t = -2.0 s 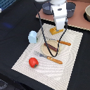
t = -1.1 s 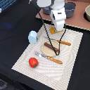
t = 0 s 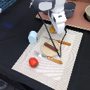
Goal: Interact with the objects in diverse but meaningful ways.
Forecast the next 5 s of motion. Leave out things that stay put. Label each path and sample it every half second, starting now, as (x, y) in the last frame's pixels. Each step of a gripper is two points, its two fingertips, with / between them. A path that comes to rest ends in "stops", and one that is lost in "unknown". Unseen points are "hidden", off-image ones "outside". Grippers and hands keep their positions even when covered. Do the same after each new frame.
toy bread loaf: (57, 30) (56, 26) (52, 21) (47, 24) (41, 28) (32, 36) (23, 43) (19, 49) (18, 53) (17, 58) (17, 59)
gripper: (54, 30)/(52, 26) (55, 26)/(52, 22) (50, 20)/(48, 17) (44, 23)/(42, 19) (39, 29)/(37, 24) (30, 36)/(29, 31) (20, 43)/(19, 37) (13, 52)/(13, 45) (12, 58)/(13, 51) (12, 63)/(13, 52) (16, 56)/(17, 44)

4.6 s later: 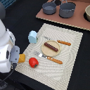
gripper: (11, 62)/(13, 51) (18, 55)/(19, 43) (21, 53)/(27, 41) (22, 53)/(34, 43) (27, 57)/(38, 47) (29, 61)/(40, 51) (29, 66)/(40, 56) (28, 67)/(39, 58) (29, 67)/(35, 61) (34, 60)/(40, 54) (43, 41)/(48, 35)

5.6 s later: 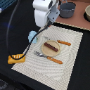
red toy strawberry: (47, 24) (47, 20) (47, 21) (46, 27) (46, 29) stops
gripper: (46, 24)/(49, 19) (46, 19)/(48, 14) (47, 21)/(49, 16) (47, 28)/(48, 23) (46, 31)/(47, 27) (49, 24)/(51, 17) (49, 13)/(51, 7) (46, 15)/(47, 8) (39, 22)/(41, 14) (36, 29)/(38, 20) (33, 32)/(36, 23)

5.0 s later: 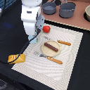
light blue milk carton: (33, 37) (33, 37) (33, 37) (33, 38) (33, 37) (31, 36) (33, 39) (35, 44) (36, 52) (39, 60) (42, 66)
gripper: (33, 32)/(36, 23) (31, 35)/(35, 26) (29, 39)/(35, 30) (30, 38)/(35, 33) (29, 39)/(35, 34) (26, 36)/(33, 31) (27, 37)/(35, 32) (29, 44)/(37, 38) (29, 52)/(37, 45) (33, 61)/(41, 54) (37, 67)/(44, 61)

